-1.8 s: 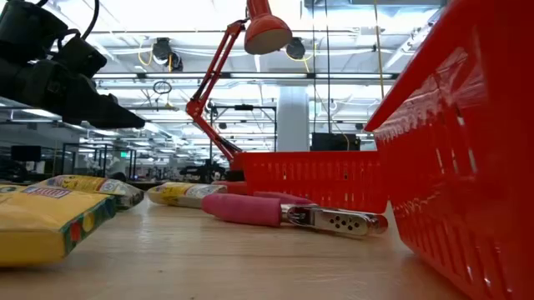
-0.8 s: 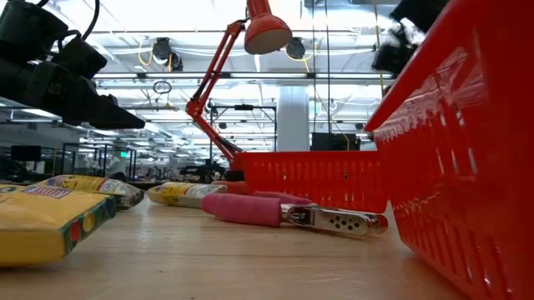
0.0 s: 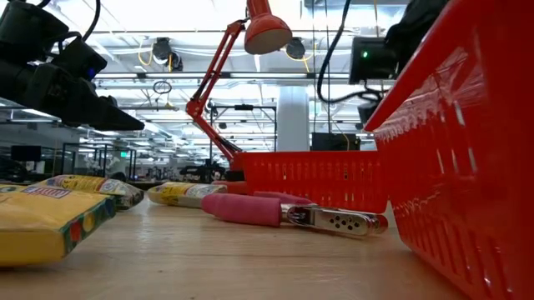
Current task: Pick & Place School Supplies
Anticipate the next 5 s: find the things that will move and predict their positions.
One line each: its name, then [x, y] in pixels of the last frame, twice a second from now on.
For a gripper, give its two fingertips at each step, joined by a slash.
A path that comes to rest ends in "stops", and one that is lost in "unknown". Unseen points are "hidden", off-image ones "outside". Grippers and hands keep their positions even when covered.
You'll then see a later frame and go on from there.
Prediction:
robot's right gripper: [409, 187]/[396, 179] [396, 206]/[382, 195] [408, 212]/[394, 203] [397, 203]/[397, 202] [380, 195]/[380, 195] [366, 177]/[366, 177] [317, 151]/[317, 151] [310, 159]/[310, 159] [309, 161]/[309, 160] [300, 157]/[301, 150] [382, 154]/[371, 145]

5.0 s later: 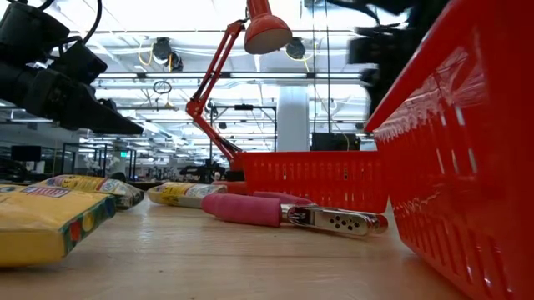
yellow crayon box: hidden hidden hidden hidden hidden hidden hidden hidden [334, 144] [321, 148] [309, 152]
robot's right gripper: [382, 154]/[371, 145] outside outside outside outside outside [517, 214]/[508, 209] [378, 180]/[376, 175] [309, 132]/[310, 130] [306, 129]/[308, 129] [297, 156]/[299, 155]

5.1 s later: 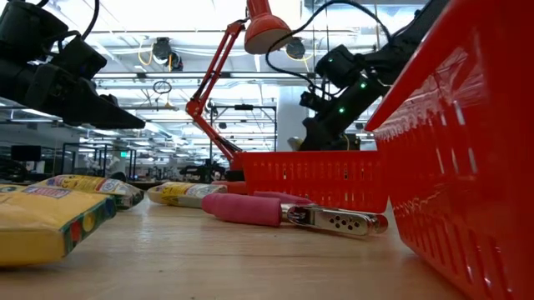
yellow crayon box: [86, 193] [86, 193] [86, 193] [86, 193] [86, 193] [86, 193] [86, 193] [96, 189] [109, 184] [140, 164] [199, 137]
yellow crayon box: [306, 153] [310, 158] [314, 163] hidden hidden hidden hidden hidden hidden hidden hidden
robot's left gripper: [144, 126]/[133, 122] [144, 127]/[133, 123] [144, 127]/[133, 123] [144, 127]/[133, 123] [129, 139]/[110, 128] [116, 140]/[88, 131] [88, 198]/[51, 198] [84, 210]/[67, 213] [97, 204]/[92, 205] [130, 170]/[128, 171] [201, 149]/[200, 149]
robot's right gripper: [297, 160]/[299, 159] [306, 168]/[310, 167] [305, 167]/[310, 165] [287, 151]/[294, 148] [292, 152]/[294, 145] [338, 129]/[335, 120] [375, 116]/[370, 108] [386, 130]/[380, 121] [381, 127]/[376, 119] [347, 115]/[346, 109] [308, 117]/[311, 112]

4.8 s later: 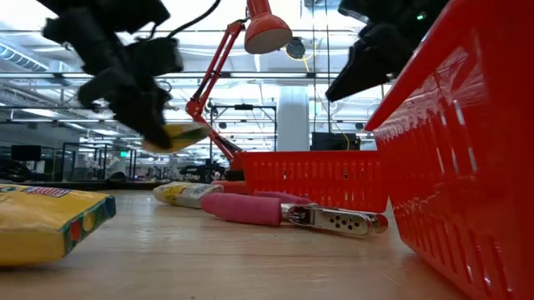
yellow crayon box: [175, 137] [234, 137] [283, 142] [291, 136] [298, 128] [301, 129] [300, 139] [299, 149] [303, 146] [306, 143] [308, 142]
robot's left gripper: [174, 149]/[172, 149] [233, 150]/[232, 150] [279, 155]/[278, 155] [289, 141]/[289, 141] [292, 138]/[292, 139] [307, 120]/[307, 121] [294, 132]/[294, 132] [292, 161]/[292, 161] [298, 154]/[298, 154] [302, 151]/[302, 152] [304, 150]/[304, 150]
robot's right gripper: [324, 108]/[325, 104] [294, 123]/[298, 119] [301, 133]/[303, 129] [304, 138]/[306, 132] [305, 141]/[308, 133] [311, 151]/[314, 141] [309, 148]/[311, 138] [302, 141]/[305, 132] [308, 149]/[310, 141] [309, 149]/[310, 144] [311, 151]/[311, 148]

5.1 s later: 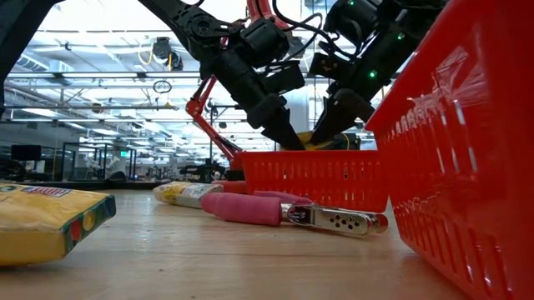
robot's left gripper: [304, 150]/[304, 150] [282, 86]/[280, 84] [244, 77]/[238, 74] [236, 90]/[230, 87] [236, 89]/[230, 87] [235, 93]/[229, 91] stops
robot's right gripper: [311, 151]/[311, 148] [316, 153]/[317, 150] [323, 156]/[324, 153] [325, 171]/[327, 169] [314, 163]/[321, 156] [307, 160]/[307, 157] [289, 189]/[290, 184] [286, 195]/[286, 190] [288, 195]/[288, 192] [287, 209]/[286, 206] [287, 209]/[287, 208]

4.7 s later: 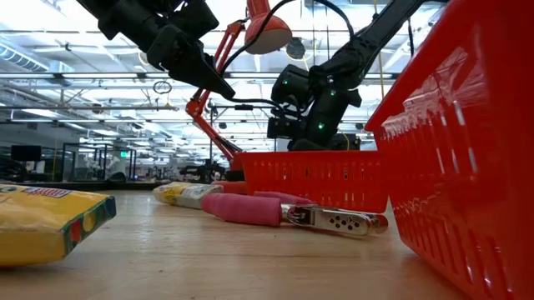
robot's left gripper: [234, 95]/[229, 93] [234, 96]/[229, 94] [234, 96]/[229, 94] [235, 94]/[230, 92] [235, 94]/[231, 92] [230, 100]/[224, 97] [224, 117]/[219, 114] [229, 110]/[225, 107] [231, 106]/[225, 102] [232, 102]/[226, 98] [232, 102]/[226, 98]
robot's right gripper: [287, 211]/[286, 208] [284, 194]/[284, 193] [299, 143]/[298, 143] [321, 165]/[319, 165] [312, 158]/[307, 155] [374, 153]/[366, 146] [436, 186]/[432, 178] [428, 180]/[441, 175] [407, 172]/[425, 173] [407, 170]/[429, 176] [439, 201]/[466, 207]

